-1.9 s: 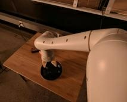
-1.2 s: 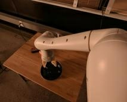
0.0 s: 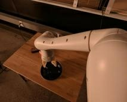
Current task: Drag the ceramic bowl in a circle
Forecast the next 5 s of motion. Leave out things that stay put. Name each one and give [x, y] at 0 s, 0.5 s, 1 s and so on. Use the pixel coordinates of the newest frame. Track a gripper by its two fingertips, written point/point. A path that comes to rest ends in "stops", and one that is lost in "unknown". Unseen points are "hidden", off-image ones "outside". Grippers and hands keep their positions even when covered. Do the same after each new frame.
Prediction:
robot's right gripper: [44, 67]/[57, 66] [44, 67]/[57, 66] [44, 67]/[57, 66] [44, 67]/[57, 66] [44, 67]/[57, 66] [44, 67]/[57, 66] [44, 67]/[57, 66] [44, 67]/[57, 66] [45, 67]/[57, 66] [50, 65]/[62, 64] [54, 65]/[65, 64]

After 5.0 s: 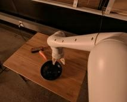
black ceramic bowl: [51, 70] [51, 70] [51, 70] [51, 70] [48, 71] [50, 69] [54, 70] [57, 70] [61, 70] [56, 77] [49, 79]
robot's right gripper: [54, 65]/[65, 64] [54, 68]/[65, 66] [54, 69]/[65, 67] [54, 70]/[64, 67] [58, 68]/[60, 68] [61, 67]/[61, 67] [65, 63]/[66, 63] [69, 64]/[70, 64] [71, 69]/[71, 69] [66, 74]/[67, 74] [58, 76]/[59, 76]

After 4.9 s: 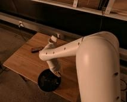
black ceramic bowl: [49, 80] [46, 74] [47, 68] [51, 64] [57, 62] [62, 65] [63, 70] [58, 75] [50, 77] [48, 73] [48, 67]
robot's right gripper: [59, 76]/[60, 76] [56, 72]/[56, 71] [57, 65]/[58, 65] [61, 61]/[62, 61] [68, 61]/[69, 61] [74, 63]/[74, 62] [74, 68]/[74, 67] [68, 71]/[68, 71] [58, 71]/[59, 71] [53, 68]/[54, 68] [56, 63]/[56, 63]

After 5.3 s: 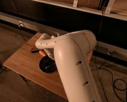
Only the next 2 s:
black ceramic bowl: [49, 64] [55, 62] [61, 65] [60, 69] [58, 73]
robot's right gripper: [59, 62]/[60, 61] [66, 61]/[67, 60] [73, 63]/[73, 63] [75, 66]/[75, 66] [70, 70]/[70, 70]

